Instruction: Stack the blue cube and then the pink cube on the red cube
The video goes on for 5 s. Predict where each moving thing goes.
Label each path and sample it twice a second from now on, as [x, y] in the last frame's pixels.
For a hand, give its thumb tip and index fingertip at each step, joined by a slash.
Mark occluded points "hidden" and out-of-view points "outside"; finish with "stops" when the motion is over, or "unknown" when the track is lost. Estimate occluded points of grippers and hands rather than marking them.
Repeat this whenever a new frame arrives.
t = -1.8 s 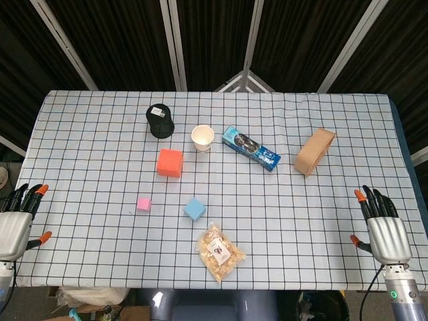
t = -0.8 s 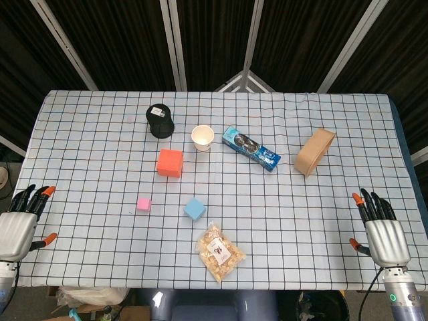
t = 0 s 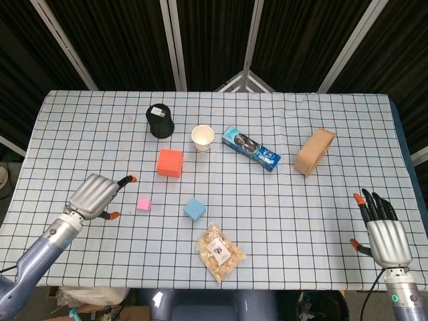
blue cube: [195, 209] [195, 209] [195, 209] [195, 209] [196, 210] [196, 210] [196, 210] [197, 210] [191, 201] [166, 173] [158, 158]
left robot hand: [119, 214]/[136, 180] [153, 216]/[172, 186] [179, 218]/[199, 191] [187, 220]/[206, 195] [190, 220]/[206, 199] [190, 219]/[206, 198] [190, 218]/[205, 198] [191, 217]/[205, 200] [184, 209]/[198, 190] [161, 183]/[169, 160] [153, 167]/[160, 144]

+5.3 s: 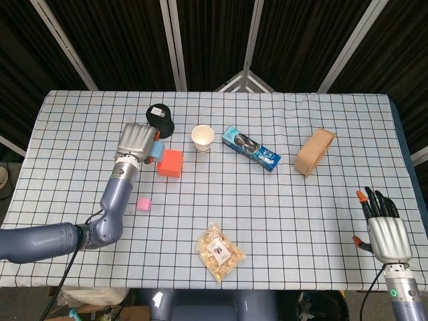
blue cube: [156, 151] [161, 156] [161, 157] [164, 156] stops
left robot hand: [151, 160]/[158, 137] [157, 166]/[162, 142] [158, 168]/[163, 144] [161, 167]/[165, 143] [163, 167]/[167, 142] stops

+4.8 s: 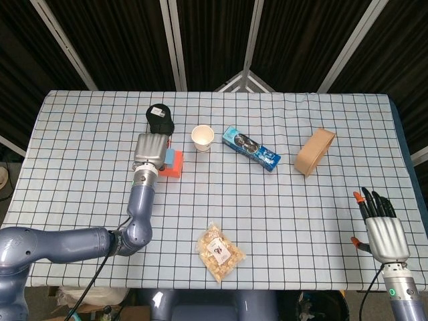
left robot hand: [163, 168]/[168, 144] [165, 168]/[169, 144] [165, 167]/[169, 142] [165, 167]/[170, 140] [165, 168]/[171, 139] [163, 169]/[169, 138] [146, 174]/[153, 144] [126, 194]/[133, 167] [129, 211]/[135, 187] [133, 214]/[139, 191] [137, 213]/[144, 189]

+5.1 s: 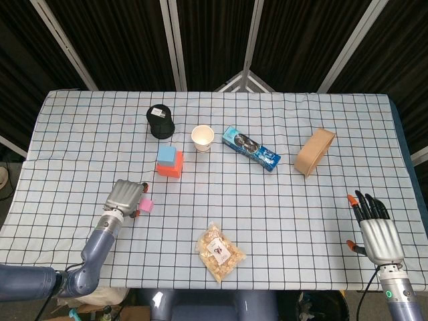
pink cube: [146, 205] [146, 205] [146, 205] [146, 205] [147, 206] [147, 206] [147, 204] [152, 197] [163, 171] [163, 150] [163, 148]
left robot hand: [138, 213]/[146, 189] [141, 213]/[148, 194] [142, 213]/[149, 195] [141, 213]/[148, 195] [143, 213]/[149, 197] [144, 213]/[149, 198] [143, 211]/[149, 196] [148, 204]/[154, 188] [158, 179]/[164, 160] [161, 159]/[165, 140] [162, 156]/[165, 137]

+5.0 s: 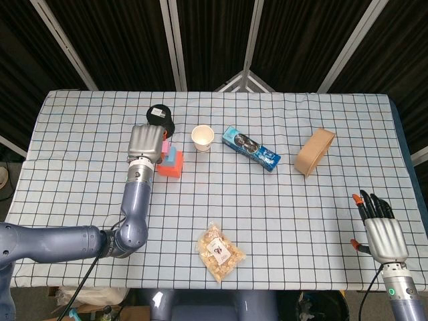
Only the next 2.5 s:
left robot hand: [162, 156]/[165, 137] [160, 160]/[164, 139] [161, 161]/[166, 139] [161, 162]/[167, 135] [160, 162]/[166, 132] [140, 174]/[147, 136]

